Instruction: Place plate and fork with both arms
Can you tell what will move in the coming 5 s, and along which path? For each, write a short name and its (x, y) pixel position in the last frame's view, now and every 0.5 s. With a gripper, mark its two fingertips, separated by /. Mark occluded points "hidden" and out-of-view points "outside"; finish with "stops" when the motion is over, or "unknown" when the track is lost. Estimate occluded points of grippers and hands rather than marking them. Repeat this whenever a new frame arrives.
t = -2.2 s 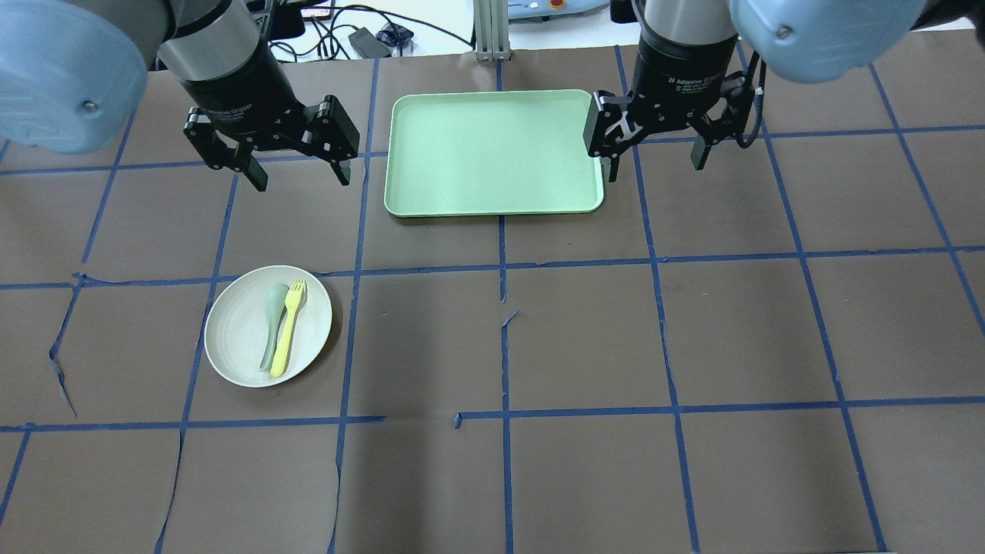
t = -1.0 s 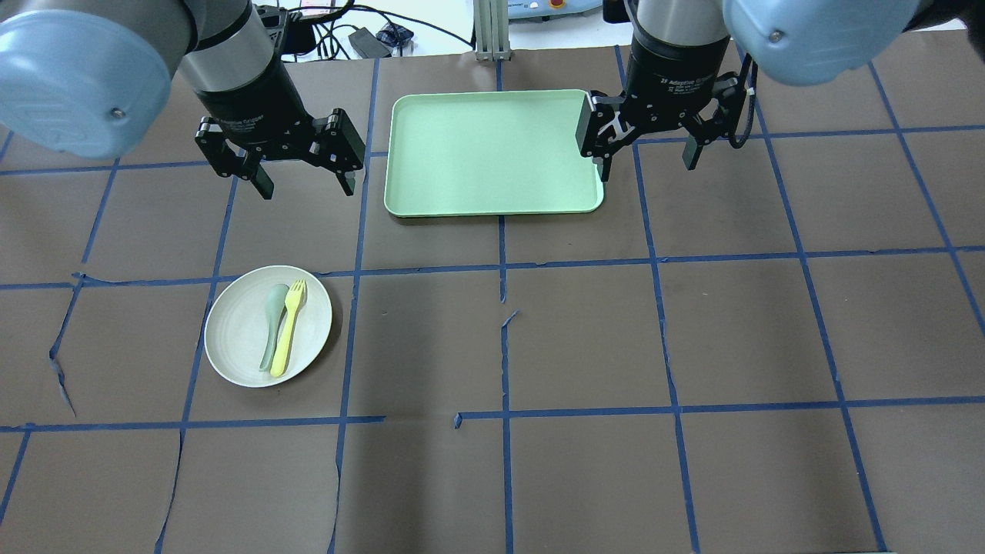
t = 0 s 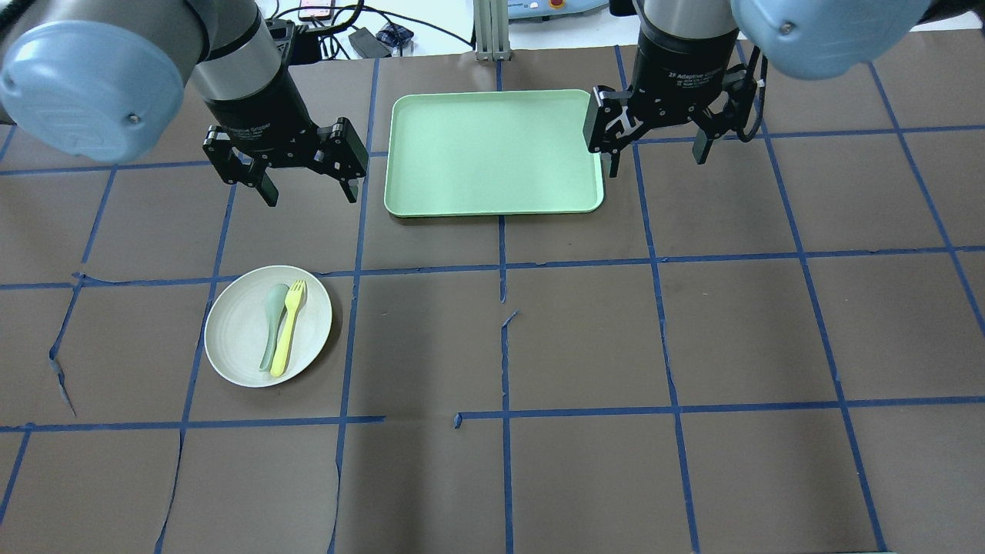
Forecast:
white round plate: (268, 326) (268, 326) (268, 326) (268, 326) (268, 326) (268, 326) (268, 326) (267, 325) (264, 314) (261, 303) (272, 276)
yellow plastic fork: (288, 326) (288, 326) (288, 326) (288, 326) (288, 326) (288, 326) (288, 326) (287, 325) (283, 316) (279, 307) (290, 282)
pale green spoon: (272, 325) (272, 325) (272, 325) (272, 325) (272, 325) (272, 325) (272, 325) (272, 323) (268, 313) (264, 302) (275, 277)
robot's left gripper: (279, 202)/(352, 198) (277, 201)/(350, 196) (249, 200)/(322, 192) (190, 217)/(263, 206) (139, 249)/(205, 234) (150, 303)/(210, 287) (174, 347)/(228, 331) (188, 352)/(236, 340) (199, 354)/(228, 347) (203, 336)/(208, 335) (191, 292)/(194, 292)
robot's right gripper: (614, 171)/(694, 160) (615, 182)/(694, 169) (612, 186)/(690, 173) (610, 188)/(688, 176) (610, 194)/(687, 182) (610, 202)/(687, 190) (611, 218)/(686, 207) stops

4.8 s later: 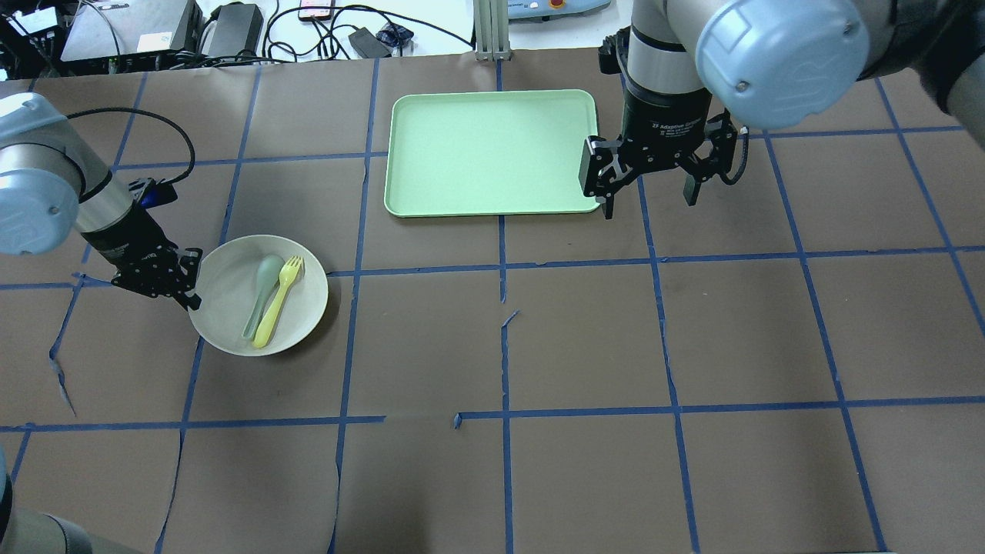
white round plate: (259, 295) (294, 243) (330, 191) (404, 147) (470, 124) (497, 131) (496, 138) (495, 146) stops
yellow plastic fork: (277, 302) (313, 248) (348, 195) (418, 150) (484, 127) (508, 133) (507, 142) (506, 151) stops
pale green spoon: (262, 295) (297, 244) (332, 193) (403, 150) (467, 127) (494, 134) (492, 142) (491, 150) stops
robot's left gripper: (195, 308)/(198, 308) (202, 271)/(204, 270) (263, 218)/(265, 217) (348, 176)/(350, 174) (423, 152)/(425, 151) (446, 158)/(448, 156) (446, 166)/(448, 165) (442, 171)/(444, 170) (420, 160)/(447, 147) (310, 164)/(358, 148) (228, 174)/(282, 162)
robot's right gripper: (610, 213)/(685, 201) (612, 211)/(687, 200) (617, 213)/(693, 201) (620, 215)/(697, 204) (617, 218)/(693, 207) (612, 221)/(688, 210) (607, 221)/(683, 211) (609, 219)/(685, 208) (610, 193)/(686, 182) (581, 170)/(647, 161) (559, 152)/(617, 145)

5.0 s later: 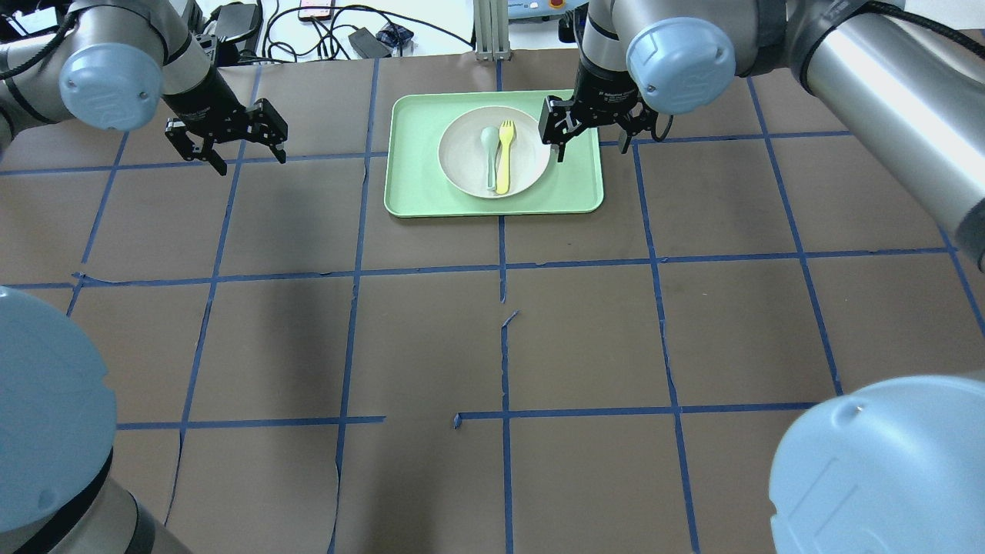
robot's left gripper: (229, 172)/(283, 160) (227, 186)/(282, 175) (226, 188)/(281, 177) (225, 188)/(280, 177) (225, 191)/(281, 180) (228, 200)/(285, 189) (234, 208)/(291, 198) stops
robot's right gripper: (561, 155)/(619, 148) (541, 131)/(589, 126) (522, 129)/(550, 129) (504, 128)/(536, 132) (496, 133)/(529, 138) (498, 140)/(527, 145) (496, 154)/(526, 160) stops

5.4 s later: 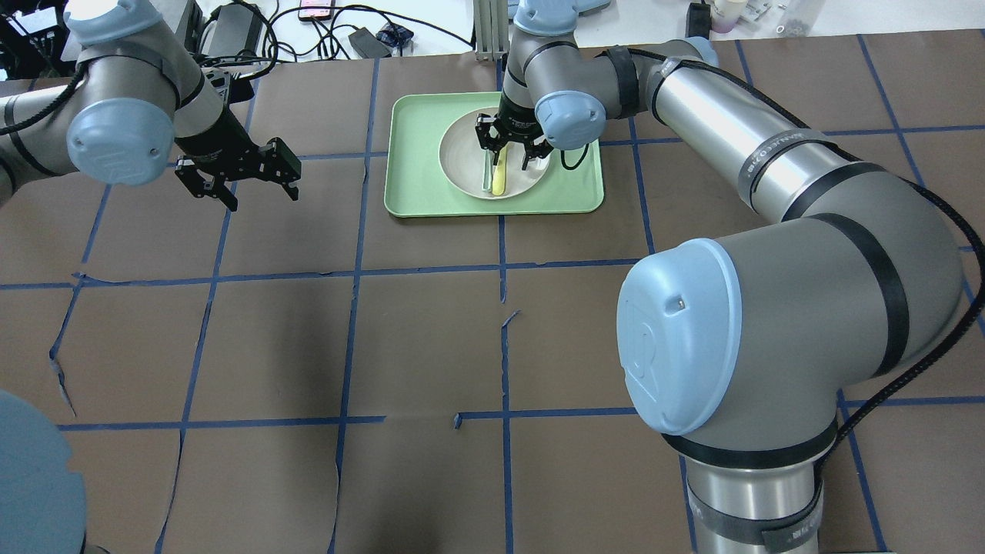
yellow plastic fork: (502, 158) (502, 158) (502, 158) (502, 158) (503, 158) (511, 153) (514, 141) (527, 136) (556, 140) (586, 144) (579, 149)
robot's left gripper: (238, 207)/(294, 197) (239, 208)/(295, 198) (239, 209)/(295, 199) (236, 207)/(292, 197) (236, 206)/(292, 196) (236, 207)/(292, 197) (237, 208)/(293, 198) (240, 212)/(295, 201) (247, 220)/(301, 209) (252, 237)/(306, 226) (249, 237)/(303, 225)
robot's right gripper: (498, 160)/(524, 164) (497, 162)/(523, 167) (496, 161)/(523, 166) (495, 159)/(523, 164) (497, 161)/(521, 166) (507, 163)/(512, 164) (508, 152)/(513, 153) (537, 136)/(542, 137) (592, 155)/(597, 154) (591, 156)/(596, 156) (581, 157)/(586, 156)

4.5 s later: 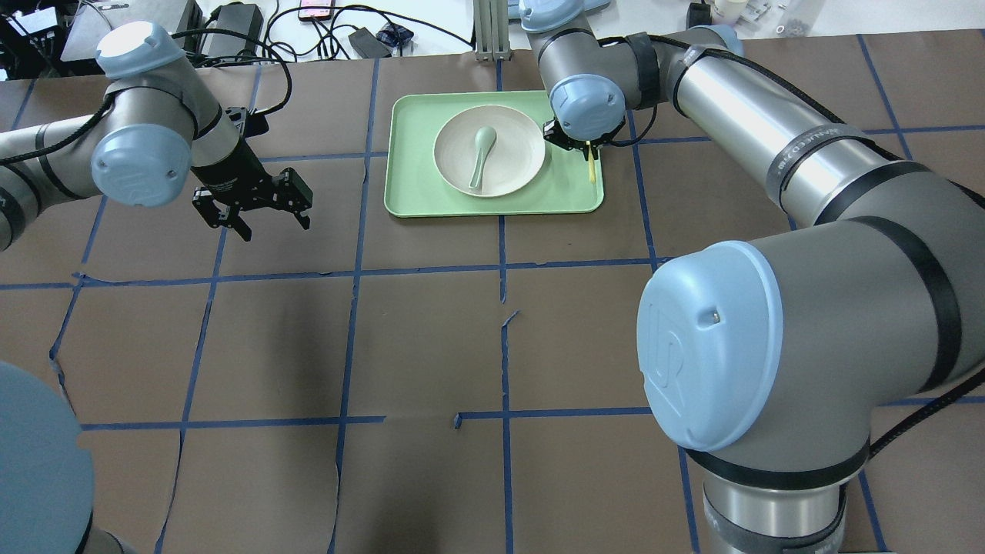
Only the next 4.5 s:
robot's left gripper: (252, 237)/(306, 226) (249, 236)/(303, 225) (248, 235)/(302, 224) (245, 233)/(300, 221) (210, 218)/(272, 208) (152, 179)/(227, 175) (194, 181)/(269, 177) (211, 186)/(286, 184) (217, 176)/(291, 177) (212, 176)/(287, 177)
robot's right gripper: (591, 156)/(596, 155) (580, 157)/(585, 157) (570, 160)/(582, 159) (554, 146)/(605, 140) (554, 143)/(616, 137) (615, 153)/(689, 137) (667, 150)/(748, 135) (648, 169)/(728, 159) (652, 169)/(731, 157) (658, 166)/(739, 153)

